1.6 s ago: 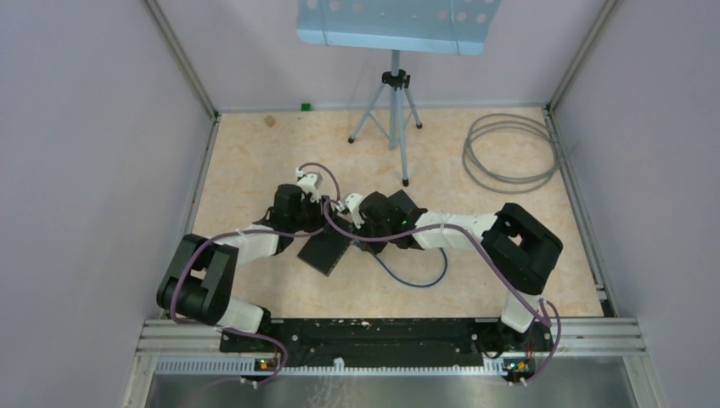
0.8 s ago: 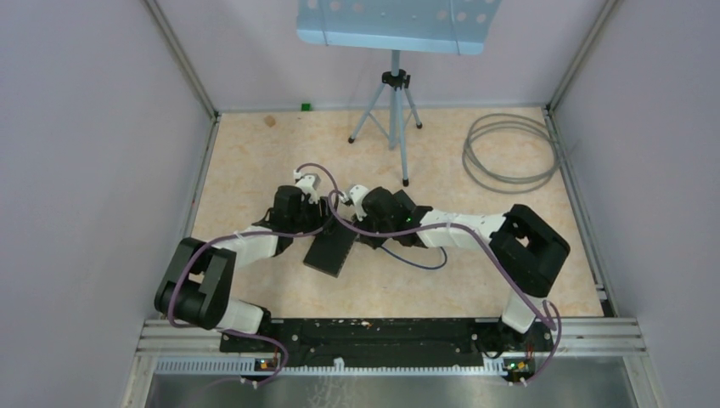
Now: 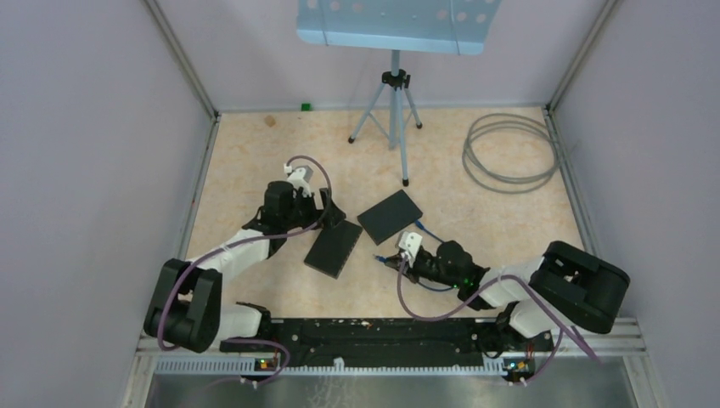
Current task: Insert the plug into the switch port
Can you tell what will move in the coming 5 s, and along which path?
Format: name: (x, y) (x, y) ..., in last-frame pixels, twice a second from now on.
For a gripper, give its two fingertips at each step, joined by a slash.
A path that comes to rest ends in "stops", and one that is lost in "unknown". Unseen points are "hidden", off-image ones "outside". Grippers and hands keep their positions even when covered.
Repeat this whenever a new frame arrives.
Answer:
blue ethernet cable with plug: (423, 264) (423, 257) (423, 251) (420, 243) (417, 236) (415, 233) (411, 229) (409, 234) (407, 244) (402, 250) (397, 255)
robot's left gripper: (322, 215)/(344, 215) (334, 227)/(351, 227) (339, 230)/(355, 231) (339, 203)/(355, 207) (347, 190)/(359, 198) (358, 187)/(365, 200) (369, 195)/(373, 204) (376, 205)/(376, 205) (369, 230)/(369, 230) (354, 260)/(354, 260) (351, 272)/(351, 272)
robot's right gripper: (386, 260)/(386, 259) (385, 246)/(385, 244) (388, 245)/(388, 244) (388, 228)/(388, 227) (388, 219)/(388, 218) (378, 211)/(379, 209) (374, 204)/(375, 203) (375, 210)/(377, 205) (386, 239)/(393, 220) (367, 273)/(366, 255) (359, 279)/(354, 267)

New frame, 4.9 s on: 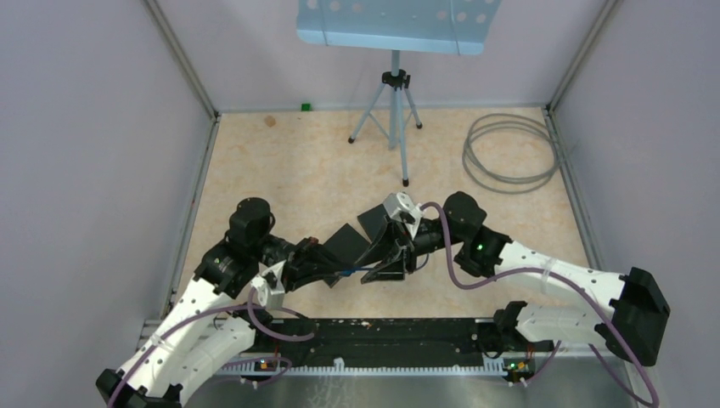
blue ethernet cable with plug: (397, 255) (397, 257) (397, 258) (402, 256) (408, 254) (412, 263) (414, 274) stops
robot's left gripper: (351, 271)/(351, 271) (350, 272)/(350, 272) (350, 274)/(350, 274) (358, 246)/(346, 285) (344, 200)/(359, 229) (318, 211)/(343, 206) (321, 227)/(345, 221) (328, 234)/(350, 231) (333, 235)/(352, 235) (335, 236)/(353, 237) (339, 235)/(355, 237)
robot's right gripper: (360, 279)/(355, 267) (355, 279)/(350, 267) (351, 275)/(351, 274) (362, 258)/(362, 257) (384, 225)/(384, 224) (371, 243)/(371, 242) (372, 270)/(373, 269) (380, 272)/(380, 271) (376, 269)/(377, 268) stops

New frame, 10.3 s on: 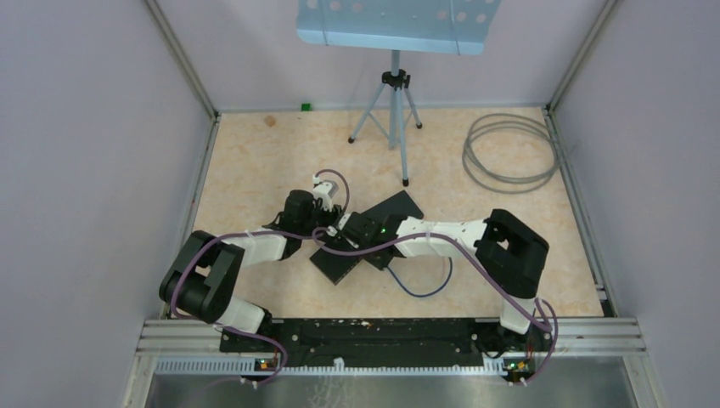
blue ethernet cable with plug: (416, 265) (416, 265) (413, 251) (415, 255) (417, 265) (417, 266) (417, 266) (417, 265) (414, 259) (409, 238) (406, 223)
robot's left gripper: (344, 231)/(353, 233) (344, 231)/(353, 233) (344, 230)/(353, 233) (344, 230)/(353, 233) (346, 231)/(355, 234) (346, 231)/(355, 234) (346, 231)/(355, 234) (346, 231)/(355, 234) (342, 208)/(362, 211) (337, 166)/(355, 174) (354, 167)/(361, 177)
robot's right gripper: (380, 259)/(381, 258) (381, 259)/(381, 258) (376, 250)/(377, 249) (376, 251)/(377, 250) (384, 260)/(384, 259) (384, 259)/(384, 259) (382, 260)/(383, 259) (381, 262)/(382, 261) (384, 251)/(385, 250) (389, 206)/(390, 205) (375, 196)/(376, 195)

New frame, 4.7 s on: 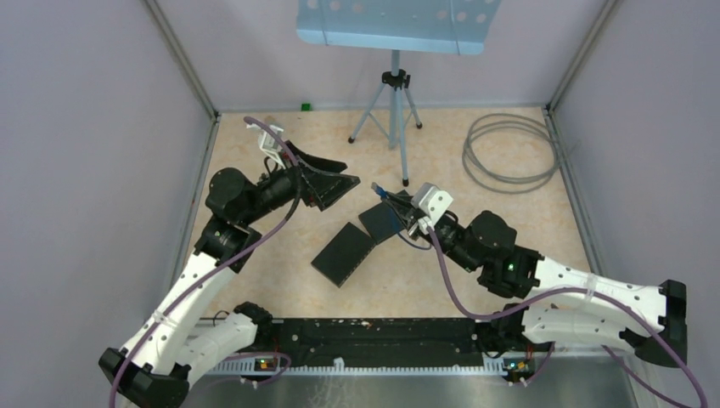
blue ethernet cable with plug: (407, 222) (406, 223) (404, 225) (403, 226) (402, 227) (402, 227) (403, 227) (404, 230) (406, 237) (410, 247) (416, 261)
robot's left gripper: (345, 164)/(357, 176) (366, 175)/(371, 182) (374, 184)/(374, 184) (374, 187)/(374, 187) (376, 197)/(376, 197) (376, 197)/(376, 197) (376, 198)/(376, 198) (376, 198)/(376, 198) (359, 168)/(374, 185) (338, 187)/(361, 191) (336, 232)/(358, 234)
robot's right gripper: (383, 195)/(384, 193) (370, 196)/(371, 194) (369, 193)/(371, 191) (376, 205)/(388, 188) (377, 219)/(386, 203) (368, 212)/(375, 200) (367, 210)/(371, 203) (368, 206)/(370, 203) (375, 206)/(376, 205) (378, 233)/(379, 232) (391, 264)/(391, 263)

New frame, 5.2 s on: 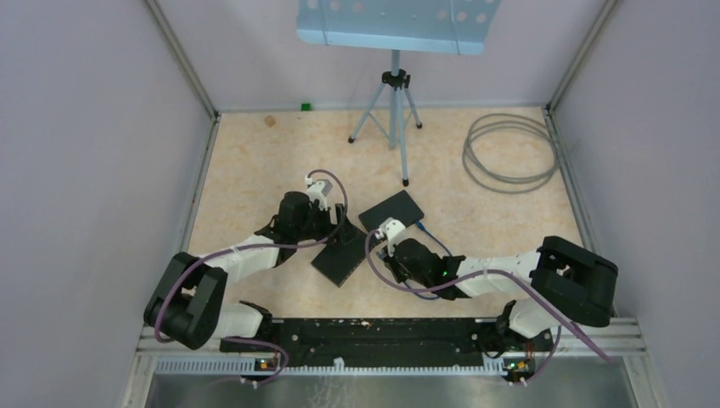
robot's right gripper: (386, 263)/(387, 262) (382, 263)/(382, 263) (380, 263)/(381, 263) (378, 262)/(379, 262) (378, 260)/(379, 260) (380, 257)/(381, 257) (380, 257)/(381, 256) (382, 255)/(383, 255) (380, 254)/(381, 254) stops

